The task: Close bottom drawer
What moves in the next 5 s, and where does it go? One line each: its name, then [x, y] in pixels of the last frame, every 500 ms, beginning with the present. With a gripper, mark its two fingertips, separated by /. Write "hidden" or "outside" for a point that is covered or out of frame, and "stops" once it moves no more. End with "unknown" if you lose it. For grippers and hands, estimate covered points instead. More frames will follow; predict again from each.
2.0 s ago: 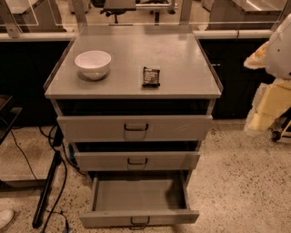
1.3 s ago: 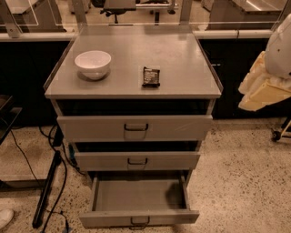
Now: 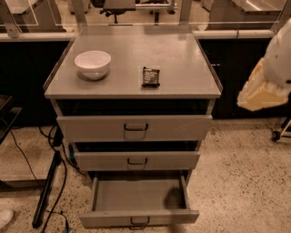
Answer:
robot gripper with yellow fingers: [239, 98]/[240, 105] [229, 128]/[230, 134] [226, 137]/[227, 144] [210, 170]/[211, 175] [202, 191]/[202, 196] [197, 204]/[197, 208] [193, 209]/[193, 213] [191, 210]/[191, 214] [189, 210]/[189, 214] [187, 211]/[187, 215] [184, 212]/[183, 216]

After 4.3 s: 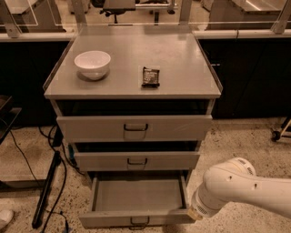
robot gripper with yellow fingers: [188, 210]/[188, 214] [185, 211]/[184, 215] [181, 213]/[181, 217] [181, 223]/[181, 227] [180, 230]/[179, 231] [178, 228]/[178, 231] [176, 227]/[176, 231] [174, 224]/[174, 228] [172, 221]/[172, 225] [170, 218]/[170, 223] [170, 218]/[170, 223]

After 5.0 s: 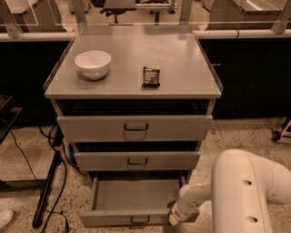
gray drawer with black handle: [139, 201] [139, 200] [139, 196] [139, 194] [139, 194] [139, 194] [139, 194] [139, 194] [139, 193] [139, 193] [139, 189]
robot gripper with yellow fingers: [170, 218]/[170, 223] [172, 215]/[168, 227] [173, 210]/[162, 231] [173, 208]/[161, 231] [172, 213]/[165, 229] [170, 211]/[166, 221] [167, 210]/[167, 214] [166, 209]/[165, 213] [165, 208]/[165, 213] [166, 207]/[163, 216] [168, 201]/[158, 222]

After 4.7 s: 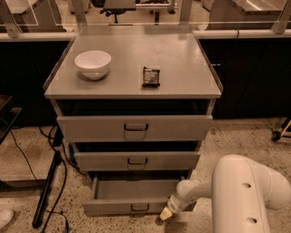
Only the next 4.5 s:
gray drawer with black handle: [139, 193] [139, 188] [139, 186] stops
robot gripper with yellow fingers: [167, 205]/[161, 219] [169, 199]/[156, 223] [168, 200]/[158, 222] [166, 204]/[161, 216] [164, 203]/[164, 208] [162, 199]/[162, 203] [161, 196]/[161, 200] [161, 196]/[161, 200] [162, 195]/[159, 202] [162, 193]/[157, 205]

